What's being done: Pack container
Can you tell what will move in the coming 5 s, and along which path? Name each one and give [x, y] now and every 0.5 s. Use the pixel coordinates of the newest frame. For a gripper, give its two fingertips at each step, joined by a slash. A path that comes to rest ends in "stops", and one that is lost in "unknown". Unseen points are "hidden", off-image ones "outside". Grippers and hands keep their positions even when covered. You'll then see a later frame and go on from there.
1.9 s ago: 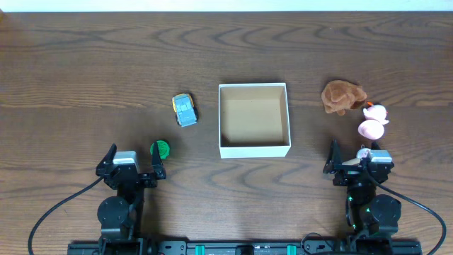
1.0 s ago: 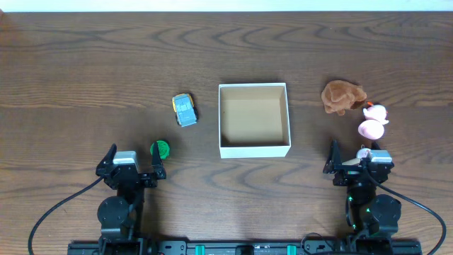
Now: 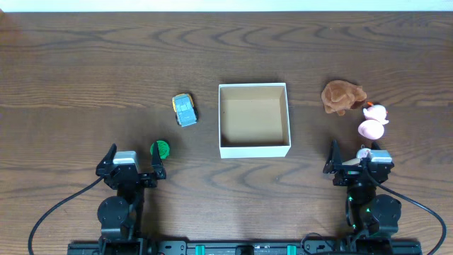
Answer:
brown plush animal: [343, 96] [343, 96] [343, 96] [343, 96] [343, 96] [341, 93] [337, 88] [332, 78] [299, 87] [266, 120] [258, 128]
robot's right gripper: [334, 141]/[372, 143] [335, 141]/[371, 144] [353, 102]/[395, 108] [342, 61]/[380, 69] [348, 64]/[375, 89] [335, 84]/[358, 108] [340, 97]/[340, 97] [331, 79]/[332, 79] [292, 89]/[292, 89] [276, 121]/[276, 120] [270, 126]/[270, 126]

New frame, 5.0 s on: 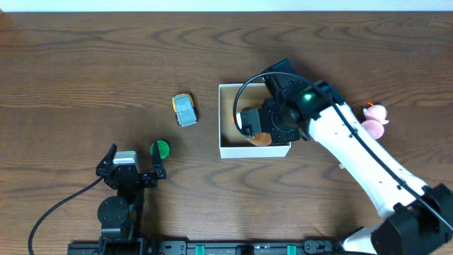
brown plush animal: [258, 129] [263, 132] [260, 132] [261, 135] stops
robot's right gripper: [269, 127]/[269, 126] [276, 127]/[276, 126] [271, 130]/[271, 130] [272, 136]/[272, 135] [273, 149]/[271, 132] [271, 148]/[268, 121] [267, 127]/[272, 95] [313, 93]/[342, 85] [376, 104]/[407, 115] [369, 113]/[394, 124] [366, 122]/[390, 133]

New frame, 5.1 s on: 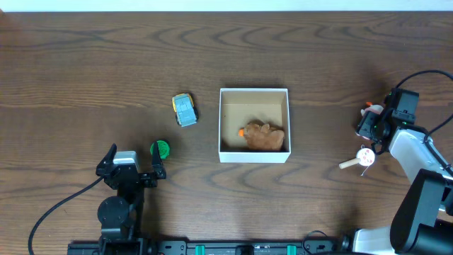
toy duck with pink hat: [372, 121] [371, 122] [350, 72] [279, 102] [262, 103] [262, 108] [266, 115] stops
robot's right gripper: [367, 124]/[386, 133] [371, 126]/[372, 126] [353, 80]/[354, 80] [284, 107]/[284, 106] [277, 99]/[277, 99] [276, 106]/[276, 105] [271, 116]/[276, 102] [265, 104]/[275, 86] [296, 95]/[313, 85] [329, 123]/[351, 127] [332, 140]/[351, 152]

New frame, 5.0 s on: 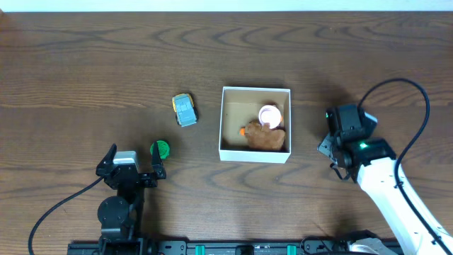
small white rattle drum: hidden hidden hidden hidden hidden hidden [294, 85] [279, 93] [279, 97] hidden hidden
robot's right gripper: [332, 140]/[351, 152] [340, 151]/[354, 169] [349, 154]/[361, 175] [349, 151]/[360, 171] [353, 159]/[353, 159] [347, 117]/[348, 118] [290, 97]/[291, 97] [278, 106]/[279, 106] [281, 110]/[283, 110] [272, 109]/[293, 108] [275, 103]/[286, 103]

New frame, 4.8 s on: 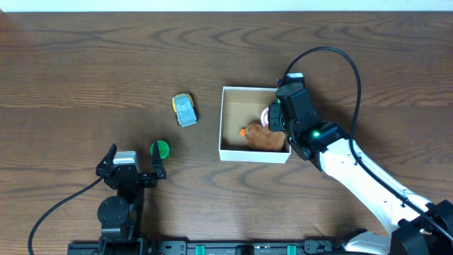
robot's right gripper: [274, 104]/[286, 103] [273, 108]/[294, 107] [282, 115]/[295, 114] [286, 115]/[291, 115] [282, 117]/[287, 116] [275, 123]/[285, 122] [271, 118]/[281, 116] [281, 120]/[281, 120] [286, 118]/[286, 118] [284, 120]/[284, 120] [295, 91]/[295, 91]

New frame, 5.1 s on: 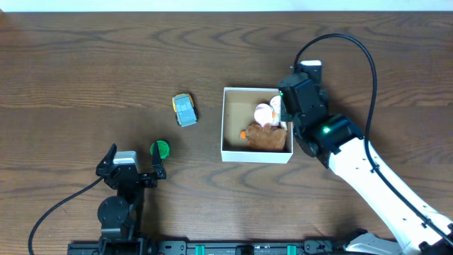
blue and yellow toy truck: [185, 110] [185, 110] [185, 110] [185, 110] [185, 110] [185, 110] [185, 110] [185, 110] [183, 110] [181, 103] [204, 100]
robot's left gripper: [116, 144]/[155, 143] [116, 144]/[155, 143] [116, 144]/[155, 143] [118, 143]/[157, 143] [134, 141]/[170, 144] [153, 92]/[189, 94] [167, 101]/[198, 100] [168, 110]/[197, 103] [174, 114]/[192, 109] [175, 109]/[189, 106] [196, 101]/[212, 102]
robot's right gripper: [304, 92]/[304, 92] [333, 96]/[371, 104] stops

